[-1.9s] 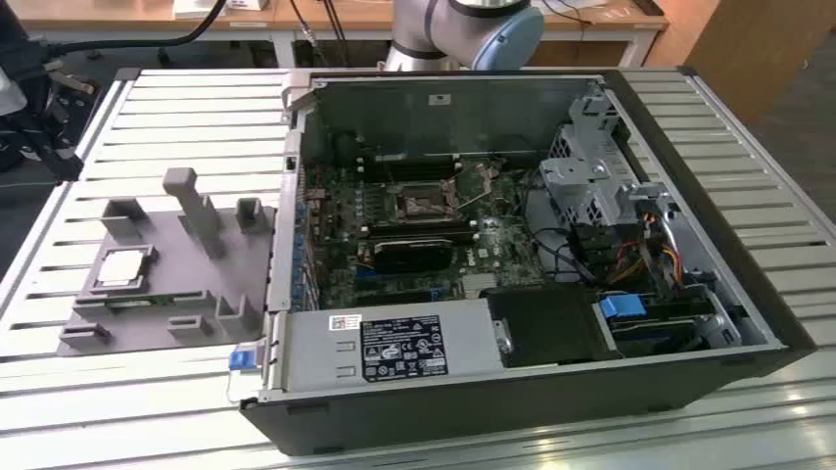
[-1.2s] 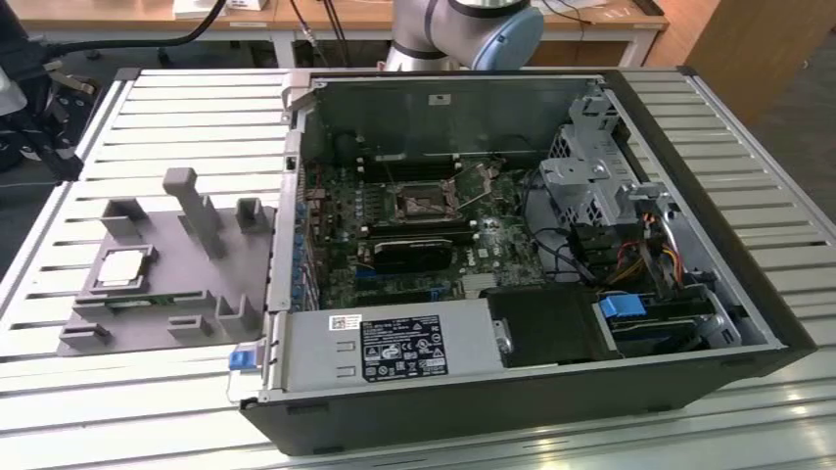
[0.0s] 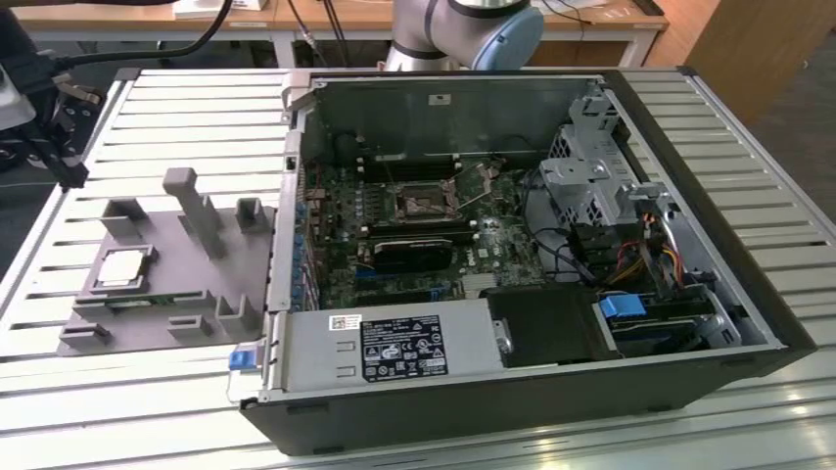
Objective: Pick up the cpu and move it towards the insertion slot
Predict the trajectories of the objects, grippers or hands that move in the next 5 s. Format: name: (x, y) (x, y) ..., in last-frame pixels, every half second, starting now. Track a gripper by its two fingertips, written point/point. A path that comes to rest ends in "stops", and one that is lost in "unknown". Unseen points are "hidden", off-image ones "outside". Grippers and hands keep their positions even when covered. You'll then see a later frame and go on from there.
gripper: (80, 181)/(79, 181) (82, 185)/(82, 185) (84, 189)/(83, 189) (86, 192)/(85, 192) (88, 196)/(88, 196) (90, 200)/(90, 200) (93, 204)/(92, 204) (95, 208)/(95, 208) (98, 213)/(97, 213) (100, 217)/(99, 217) (102, 221)/(102, 221)

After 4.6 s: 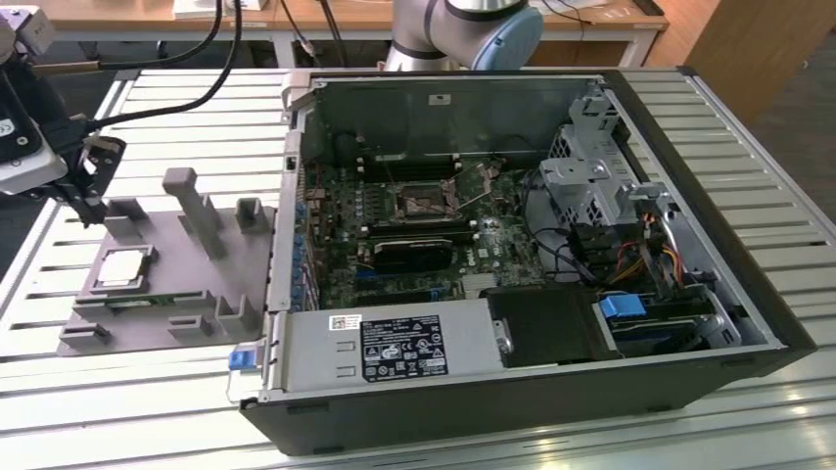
gripper: (100, 218)/(100, 218) (102, 222)/(102, 222) (105, 228)/(104, 228) (106, 233)/(106, 233) (109, 238)/(109, 238) (111, 243)/(111, 243) (113, 248)/(113, 248) (115, 252)/(115, 252) (117, 256)/(116, 256) (118, 260)/(118, 260) (120, 264)/(120, 264)

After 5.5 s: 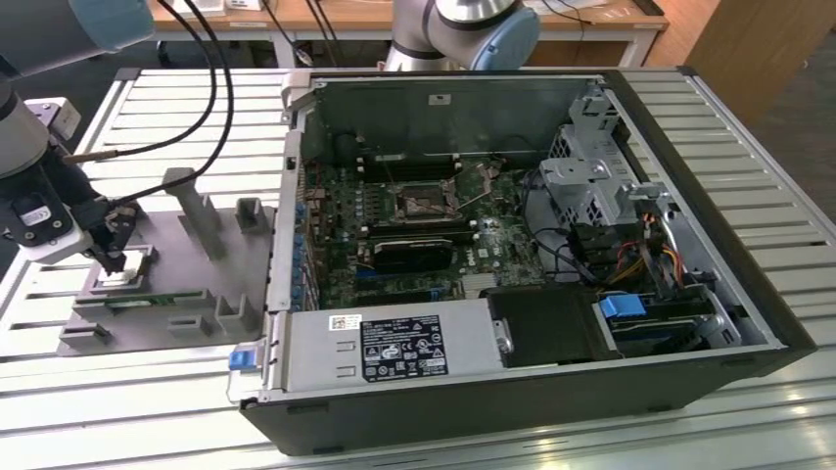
gripper: (121, 266)/(121, 266) (121, 265)/(121, 265) (121, 265)/(121, 265) (122, 265)/(121, 265) (131, 264)/(112, 266) (139, 262)/(102, 266) (144, 261)/(96, 266) (145, 263)/(98, 268) stops

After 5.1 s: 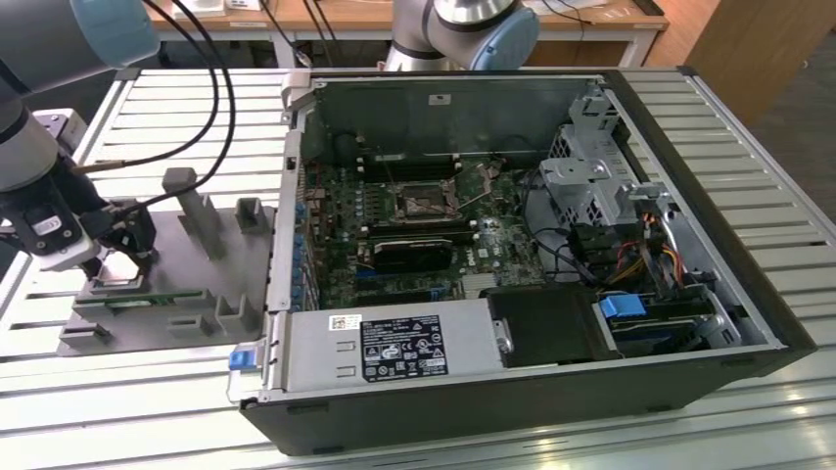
silver square CPU: (121, 266) (121, 266) (121, 266) (121, 266) (121, 266) (120, 265) (119, 264) (117, 262) (113, 258) (110, 255) (107, 251)
gripper: (148, 266)/(101, 271) (148, 267)/(102, 272) (149, 268)/(102, 273) (149, 268)/(102, 273) (145, 269)/(108, 273) (145, 269)/(108, 273) (144, 267)/(106, 271) (142, 265)/(103, 269) (139, 261)/(100, 265) (136, 258)/(97, 262) (133, 254)/(93, 258)

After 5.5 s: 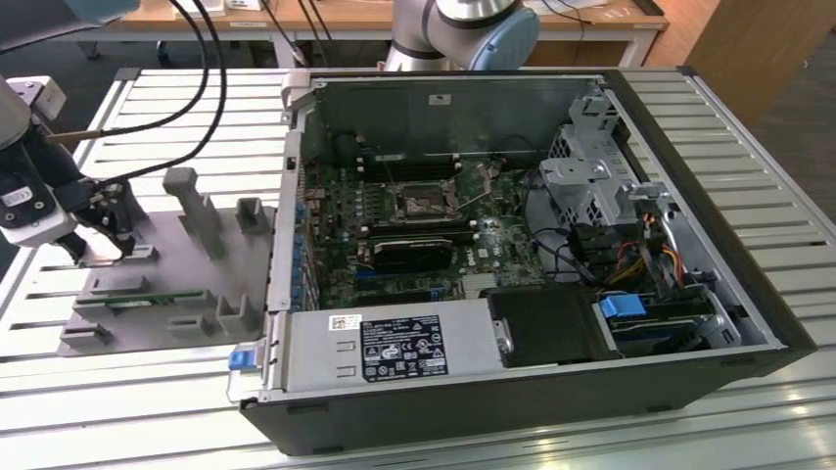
silver square CPU: (103, 248) (98, 244) (95, 239) (90, 235) (86, 231) (81, 228) (77, 224) (73, 219) (69, 214) (65, 209) (61, 204)
gripper: (129, 250)/(89, 254) (126, 245)/(85, 249) (122, 241)/(81, 245) (119, 236)/(77, 241) (115, 232)/(73, 236) (112, 228)/(69, 232) (109, 224)/(65, 228) (105, 219)/(61, 223) (101, 214)/(56, 219) (97, 210)/(52, 214) (93, 204)/(47, 209)

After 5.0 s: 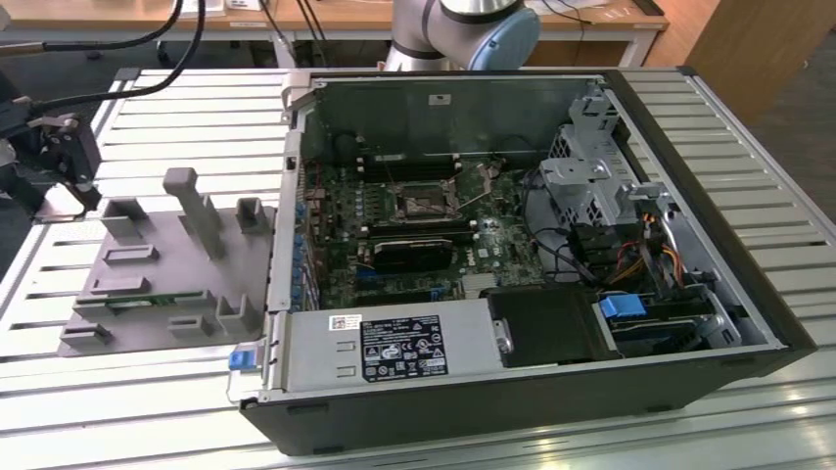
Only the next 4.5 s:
silver square CPU: (61, 204) (56, 199) (51, 193) (45, 187) (39, 181) (33, 175) (26, 168) (20, 160) (13, 151) (6, 143)
gripper: (93, 204)/(47, 209) (89, 199)/(42, 203) (84, 193)/(37, 198) (80, 188)/(32, 192) (75, 181)/(26, 186) (70, 175)/(20, 180) (65, 168)/(14, 172) (59, 161)/(7, 165) (52, 152)/outside (45, 143)/outside

